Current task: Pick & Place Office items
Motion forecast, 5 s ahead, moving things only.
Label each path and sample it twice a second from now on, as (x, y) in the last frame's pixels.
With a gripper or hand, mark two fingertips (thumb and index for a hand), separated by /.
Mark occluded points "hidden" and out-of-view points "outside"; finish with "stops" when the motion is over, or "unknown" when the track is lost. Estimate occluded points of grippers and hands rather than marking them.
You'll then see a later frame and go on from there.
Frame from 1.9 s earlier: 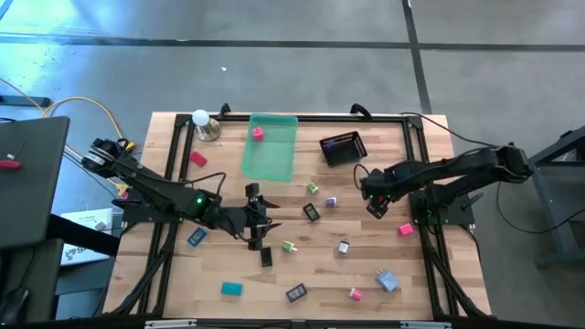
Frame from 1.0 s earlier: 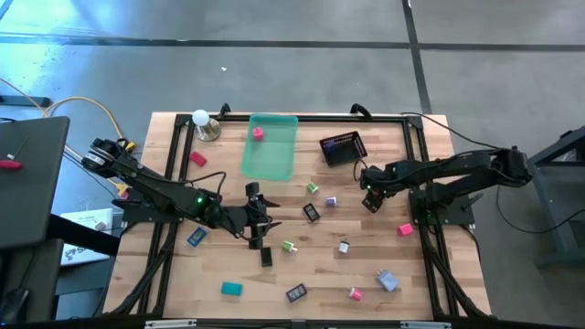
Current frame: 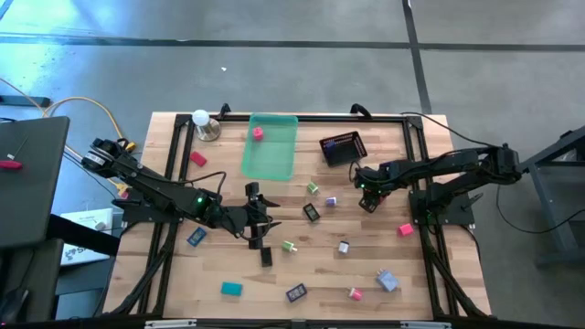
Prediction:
red block-shaped charger: hidden (353, 198) (328, 218) (328, 227) (324, 224) (318, 211) (316, 204) (316, 205) stops
robot's left gripper: (280, 206)/(282, 221) (283, 208)/(284, 223) (304, 217)/(304, 232) (316, 219)/(312, 234) (320, 208)/(317, 232) (319, 199)/(319, 223) (320, 199)/(319, 224) (322, 200)/(321, 226) (324, 201)/(323, 226) (325, 203)/(322, 229) (315, 213)/(316, 236)
robot's right gripper: (369, 196)/(375, 188) (346, 202)/(351, 193) (323, 227)/(323, 214) (324, 237)/(323, 222) (319, 232)/(318, 217) (313, 217)/(314, 202) (311, 211)/(313, 197) (311, 213)/(313, 199) (311, 215)/(312, 200) (311, 214)/(312, 200) (314, 212)/(316, 198)

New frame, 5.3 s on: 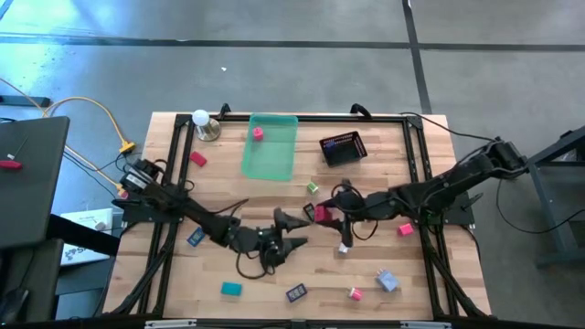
red block-shaped charger: (322, 213) (321, 223) (321, 233) (320, 232) (320, 232) (320, 232) (322, 231) (325, 228) hidden hidden hidden
robot's left gripper: (310, 225)/(308, 241) (316, 227)/(312, 242) (318, 234)/(311, 250) (324, 230)/(314, 246) (327, 232)/(320, 243) (326, 235)/(322, 241) (326, 235)/(323, 240) (325, 231)/(322, 235) (300, 204)/(297, 210) (264, 148)/(264, 155) (265, 146)/(266, 152)
robot's right gripper: (316, 222)/(316, 209) (316, 238)/(315, 227) (315, 239)/(314, 229) (315, 238)/(313, 228) (315, 237)/(313, 227) (316, 239)/(314, 228) (316, 239)/(314, 228) (317, 236)/(315, 218) (326, 230)/(325, 212) stops

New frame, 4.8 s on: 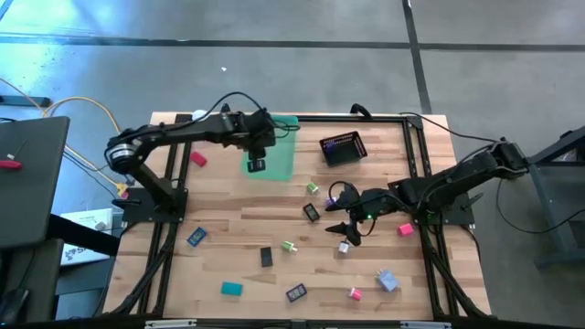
robot's left gripper: (264, 144)/(264, 150) (266, 149)/(266, 155) (263, 146)/(264, 152) (262, 149)/(264, 155) (262, 148)/(265, 154) (267, 148)/(269, 154) (278, 141)/(279, 148) (287, 149)/(288, 158) (259, 192)/(258, 201) (237, 213)/(238, 221) (220, 201)/(224, 209)

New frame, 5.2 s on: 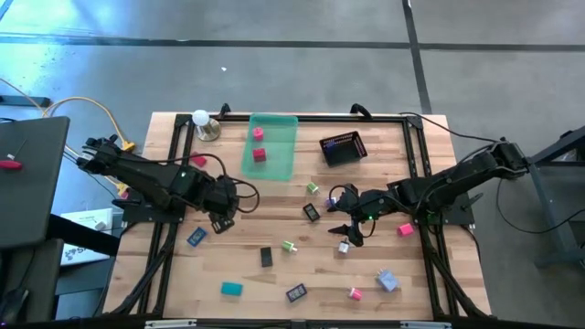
robot's left gripper: (220, 200)/(225, 209) (212, 198)/(223, 215) (198, 221)/(209, 237) (190, 223)/(203, 237) (192, 229)/(204, 242) (192, 231)/(204, 244) (189, 232)/(202, 246) (191, 231)/(204, 243) (191, 231)/(205, 242) (192, 233)/(205, 243) (201, 234)/(206, 239)

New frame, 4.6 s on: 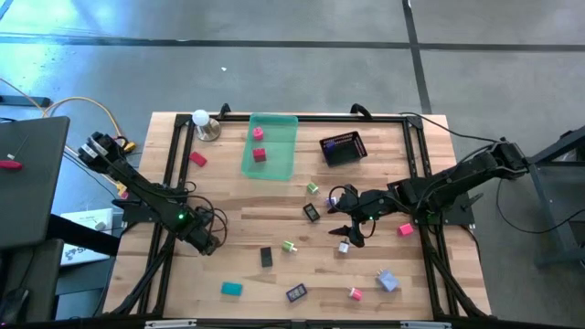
blue flat battery: hidden hidden (246, 225) (264, 231) (282, 237) (295, 248) (301, 244) (303, 240) (302, 241) (303, 243) (308, 241)
robot's left gripper: (193, 234)/(204, 243) (208, 231)/(212, 236) (250, 225)/(252, 232) (278, 236)/(276, 245) (287, 238)/(284, 244) (299, 249)/(296, 252) (304, 244)/(301, 247) (306, 240)/(303, 242) (306, 240)/(303, 242) (305, 240)/(302, 243) (306, 232)/(301, 236)
robot's right gripper: (328, 232)/(327, 214) (328, 232)/(327, 214) (325, 232)/(323, 213) (320, 239)/(315, 217) (317, 242)/(313, 221) (313, 245)/(309, 226) (312, 248)/(308, 230) (310, 251)/(305, 235) (309, 246)/(306, 238) (308, 244)/(306, 240) (312, 247)/(310, 243)

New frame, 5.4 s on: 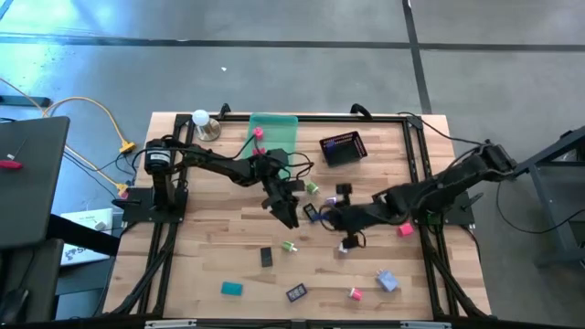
blue flat battery: (319, 218) (334, 166) (340, 149) (346, 147) (348, 145) (343, 149) (340, 152) stops
hand on the right: outside outside outside outside outside (383, 325)/(383, 317) (392, 327)/(397, 322) (384, 327)/(388, 322) (371, 326)/(374, 321) (362, 326)/(364, 320) (362, 326)/(364, 320)
robot's left gripper: (297, 228)/(292, 229) (290, 236)/(286, 237) (290, 243)/(287, 245) (298, 252)/(296, 258) (303, 231)/(300, 240) (281, 197)/(282, 210) (282, 200)/(283, 212) (282, 201)/(283, 213) stops
robot's right gripper: (325, 217)/(325, 213) (339, 176)/(339, 172) (344, 151)/(344, 148) (348, 145)/(347, 141) (350, 143)/(350, 140) (350, 146)/(349, 143) (344, 151)/(343, 148) (336, 153)/(335, 151) stops

